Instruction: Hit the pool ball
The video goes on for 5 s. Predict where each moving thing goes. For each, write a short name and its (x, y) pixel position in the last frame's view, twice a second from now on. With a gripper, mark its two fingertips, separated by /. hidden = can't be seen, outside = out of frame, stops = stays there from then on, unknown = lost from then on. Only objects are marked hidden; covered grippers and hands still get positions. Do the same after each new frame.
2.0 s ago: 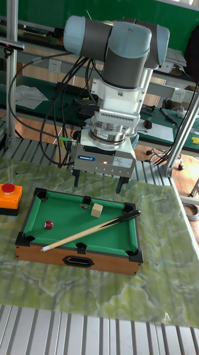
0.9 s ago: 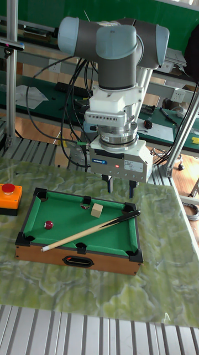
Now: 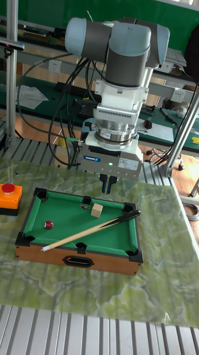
parallel two-finger gripper: (104, 193)/(108, 194) (102, 195)/(107, 196) (102, 194)/(106, 195) (100, 193)/(105, 193) (98, 192)/(102, 191) (96, 193)/(100, 192) (93, 193)/(97, 192) (93, 199)/(97, 198) (95, 211)/(99, 210) (99, 217)/(102, 215) (103, 220)/(104, 218)

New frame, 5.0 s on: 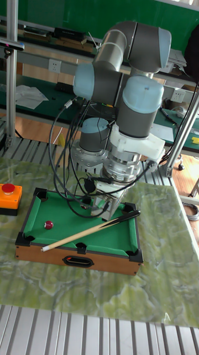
parallel two-finger gripper: (103, 220)/(104, 218) (108, 227)/(109, 224) (110, 225)/(111, 222) (112, 224)/(112, 221) (110, 224)/(110, 221) (108, 224)/(108, 220) (106, 224)/(106, 221) (105, 225)/(104, 222) (106, 227)/(105, 224) (108, 229)/(107, 226) (111, 231)/(109, 228)

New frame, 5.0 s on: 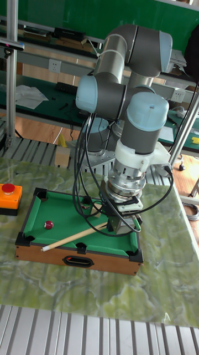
parallel two-finger gripper: (111, 231)/(109, 228) (113, 232)/(111, 229) (115, 233)/(113, 230) (115, 233)/(113, 230) (112, 232)/(110, 229) (111, 231)/(109, 228) (112, 230)/(110, 228) (113, 229)/(109, 224) (113, 226)/(105, 219) (113, 223)/(102, 213) (115, 223)/(107, 216)

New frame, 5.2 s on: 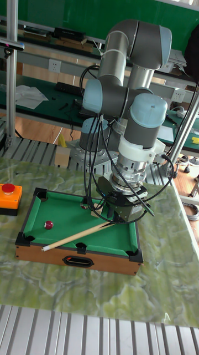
wooden pool cue with black handle: (91, 231) (91, 231) (91, 231) (91, 231) (91, 230) (91, 230) (91, 228) (91, 226) (91, 223) (93, 219) (95, 215)
parallel two-finger gripper: (116, 223)/(109, 217) (117, 227)/(109, 219) (118, 231)/(109, 221) (115, 231)/(107, 222) (111, 231)/(104, 222) (108, 230)/(102, 223) (107, 228)/(102, 221) (106, 226)/(102, 220) (106, 224)/(103, 218) (109, 221)/(105, 214) (111, 217)/(108, 211)

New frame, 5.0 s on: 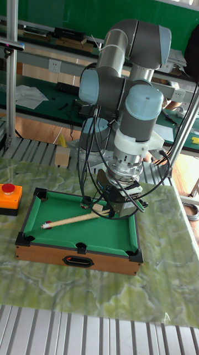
wooden pool cue with black handle: (95, 215) (92, 219) (89, 223) (82, 219) (74, 213) (68, 210) (69, 213) (73, 217) (74, 227) (72, 243) (66, 251)
parallel two-finger gripper: (111, 217)/(108, 211) (108, 223)/(106, 217) (104, 230)/(105, 222) (93, 228)/(96, 221) (80, 223)/(85, 217) (72, 221)/(77, 216) (72, 223)/(78, 218) (75, 227)/(81, 221) (76, 236)/(82, 231) (73, 252)/(80, 247) (63, 258)/(72, 255)

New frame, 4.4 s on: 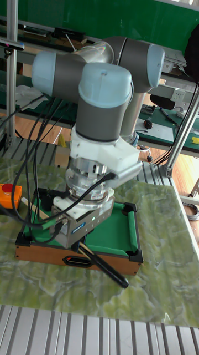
wooden pool cue with black handle: (73, 241) (67, 249) (66, 260) (70, 270) (69, 274) (68, 278) (73, 285) (78, 293) (78, 296) (74, 297) (71, 299)
parallel two-finger gripper: (75, 250)/(81, 245) (65, 257)/(74, 253) (62, 267)/(72, 264) (66, 278)/(76, 274) (65, 281)/(74, 277) (63, 285)/(73, 281) (68, 292)/(78, 288) (74, 299)/(83, 295) (74, 302)/(84, 299) (69, 304)/(80, 300) (65, 305)/(76, 302)

